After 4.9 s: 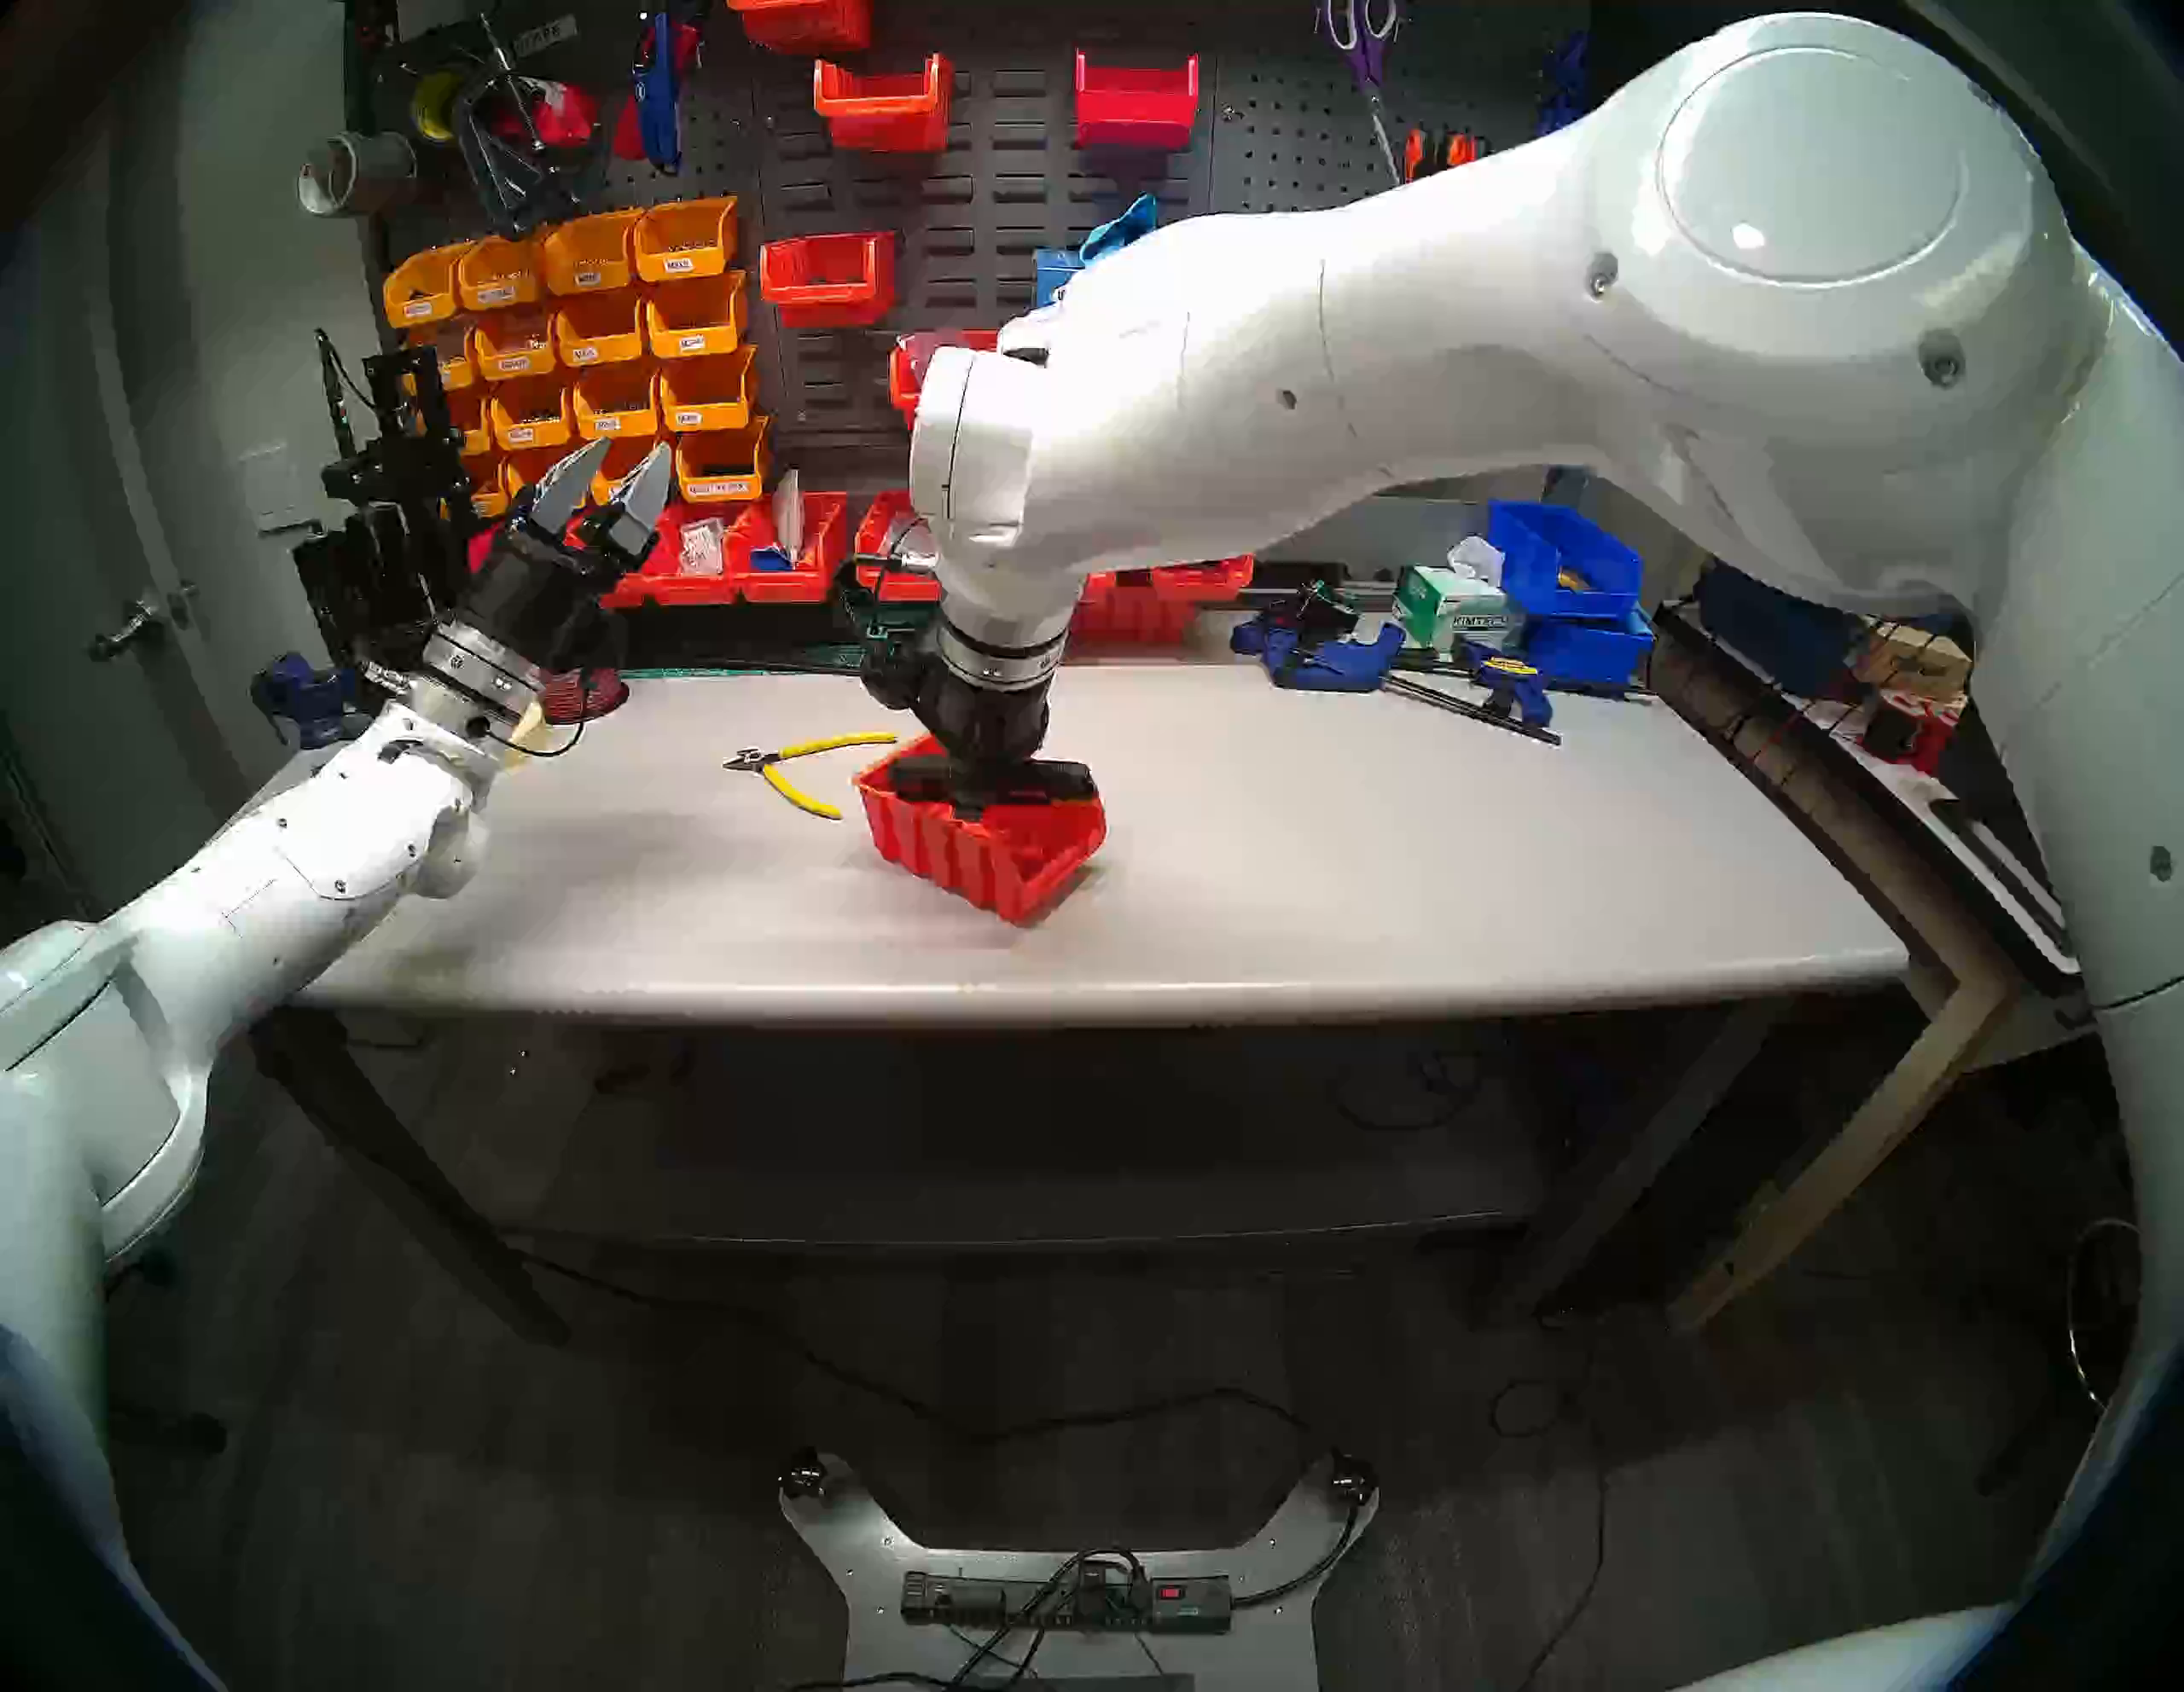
black and orange utility knife: (993, 781) (983, 699) (1123, 693) (1174, 775) (1172, 818) stops
robot's left gripper: (631, 484)/(573, 472) (631, 484)/(573, 472) (631, 484)/(573, 473) (630, 484)/(572, 473) (630, 484)/(573, 473) (630, 484)/(572, 473) (630, 484)/(573, 473) (630, 484)/(573, 473) (657, 500)/(606, 475) (739, 587)/(697, 526) (808, 707)/(780, 616)
robot's right gripper: (982, 758)/(978, 774) (975, 670)/(972, 686) (1111, 664)/(1107, 678) (1165, 751)/(1160, 765) (1164, 797)/(1158, 810) (1187, 752)/(1154, 827) (1189, 735)/(1161, 813) (1154, 676)/(1126, 760) (1162, 660)/(1133, 744) stops

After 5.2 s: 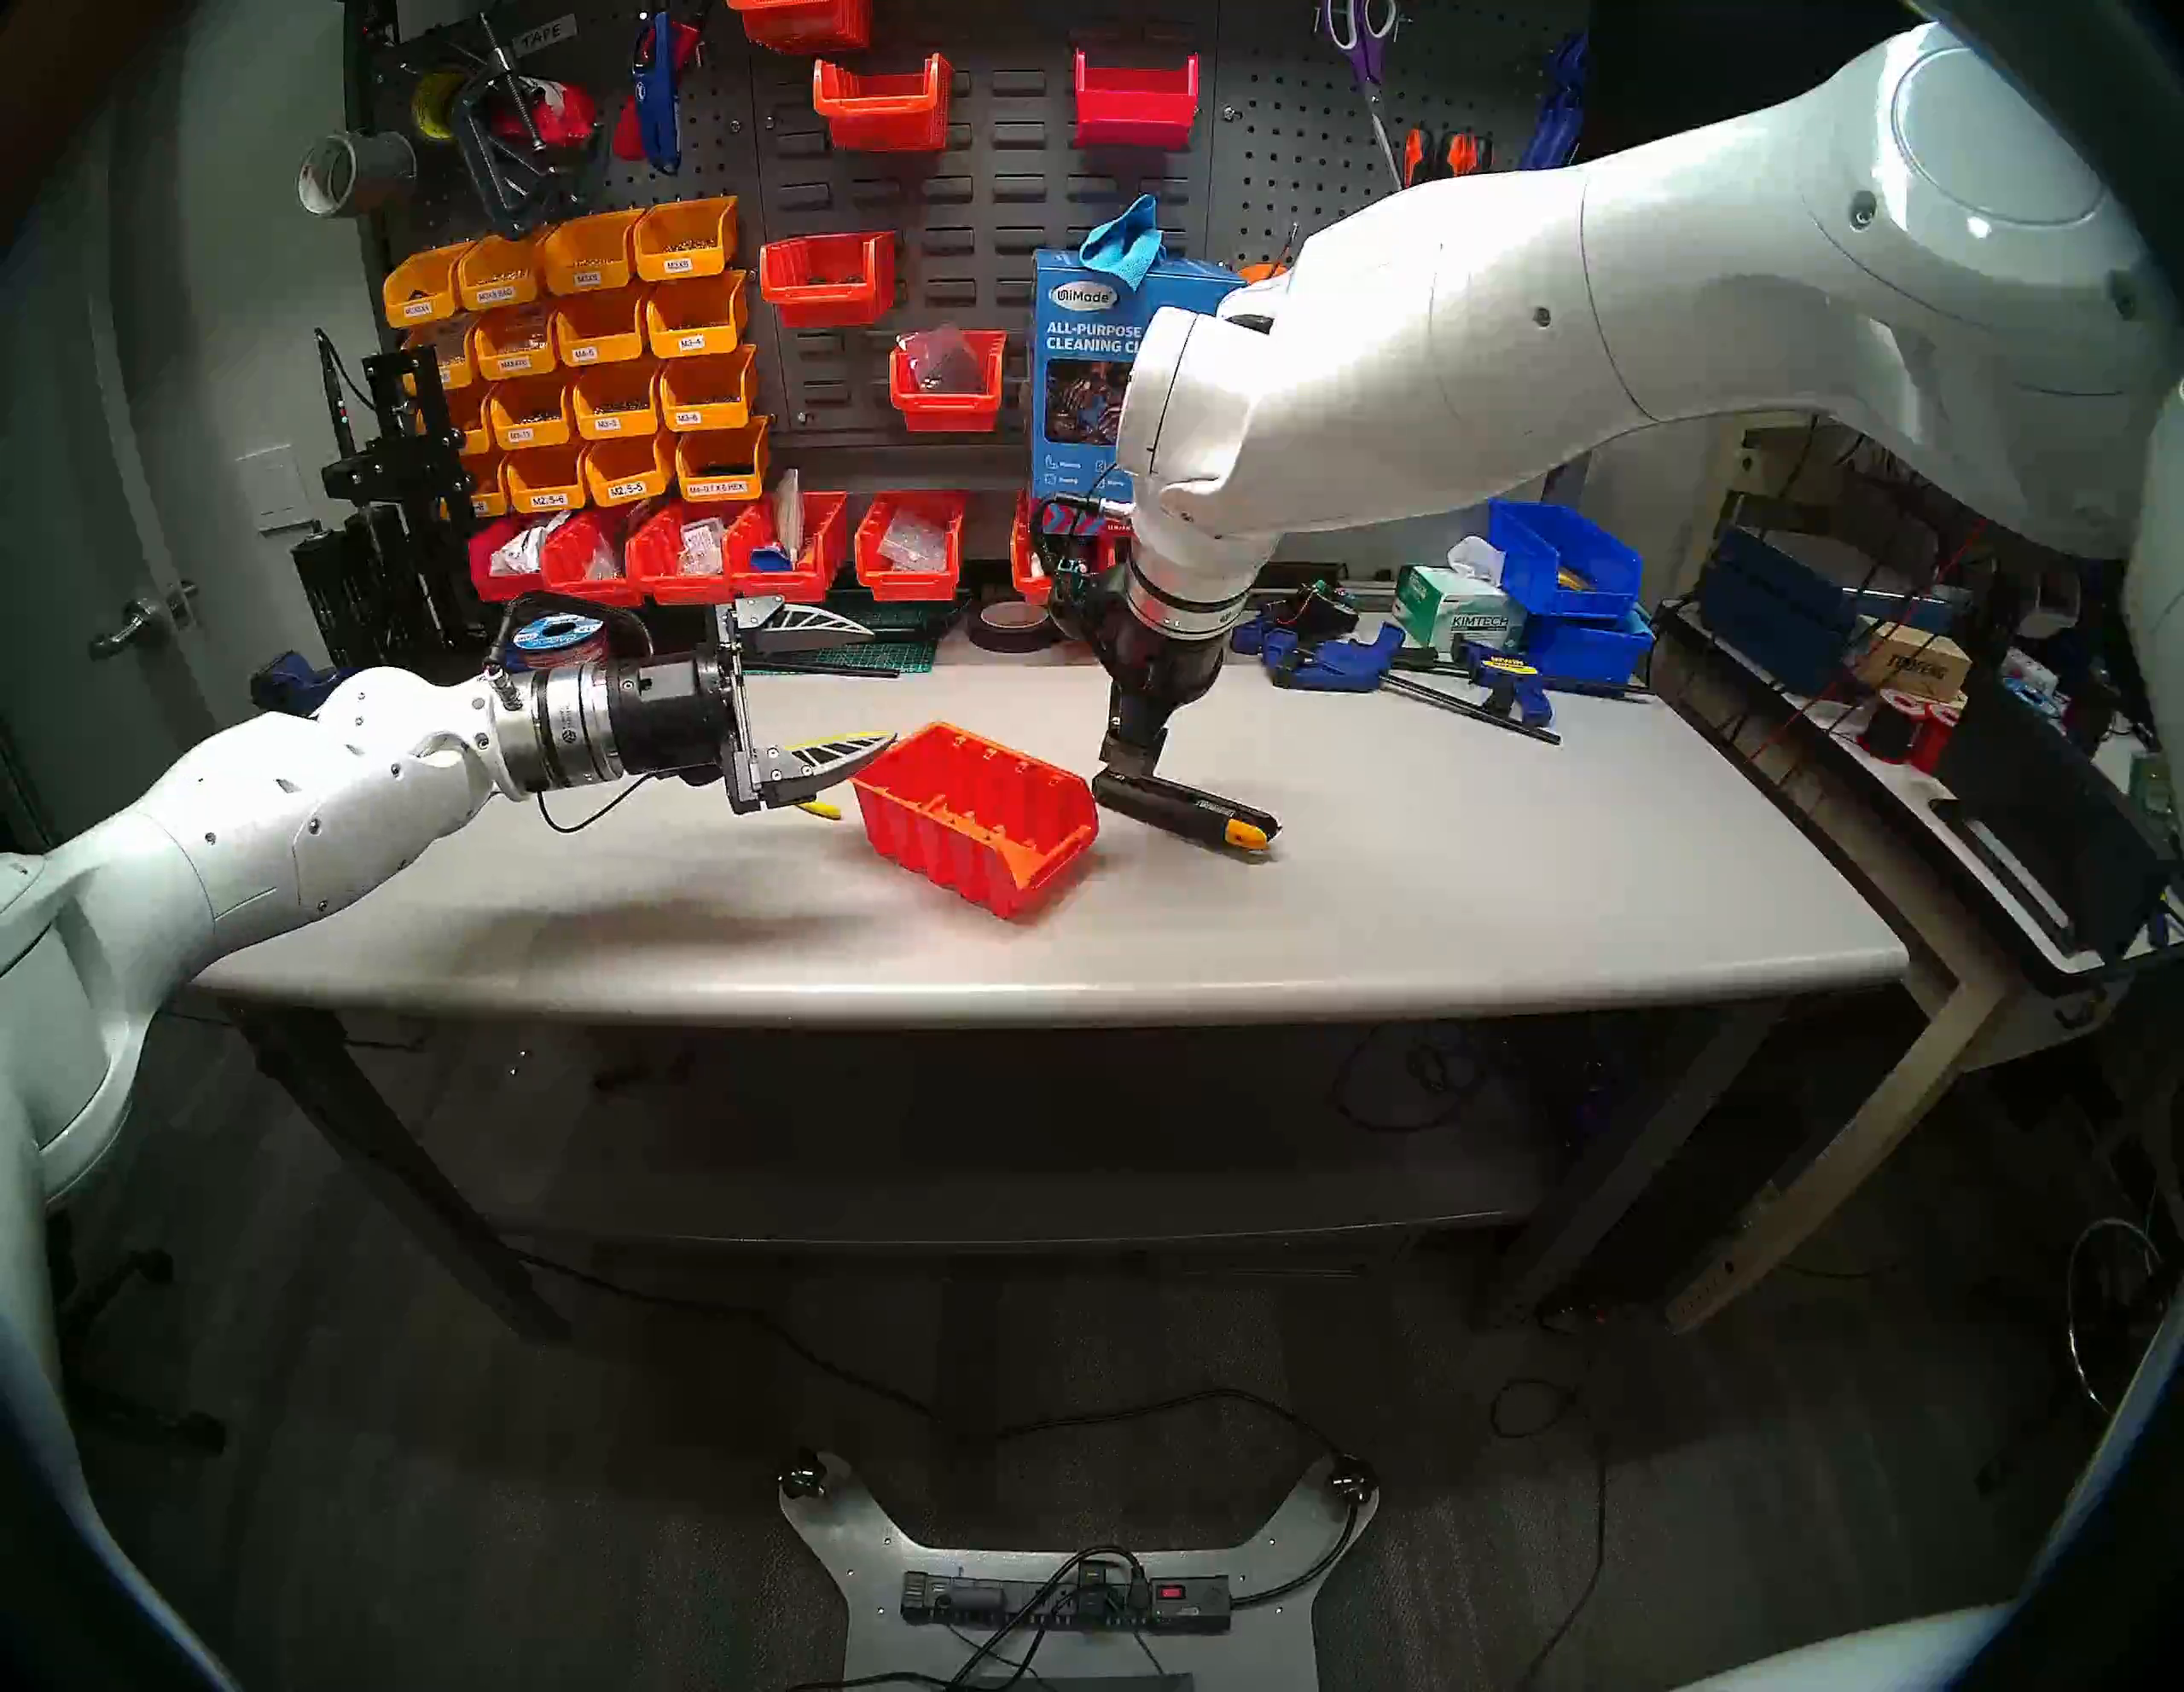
red plastic storage bin: (976, 819) (976, 819) (976, 819) (965, 819) (955, 775) (874, 645) (752, 581) (673, 589) (668, 664) (646, 705) (597, 710)
robot's left gripper: (832, 737)/(814, 637) (848, 800)/(854, 689) (864, 877)/(890, 767) (878, 911)/(911, 804) (899, 842)/(902, 833) (843, 685)/(843, 677) (720, 610)/(718, 602) (634, 596)/(631, 592) (666, 704)/(662, 700) (625, 716)/(621, 712) (580, 713)/(576, 710)

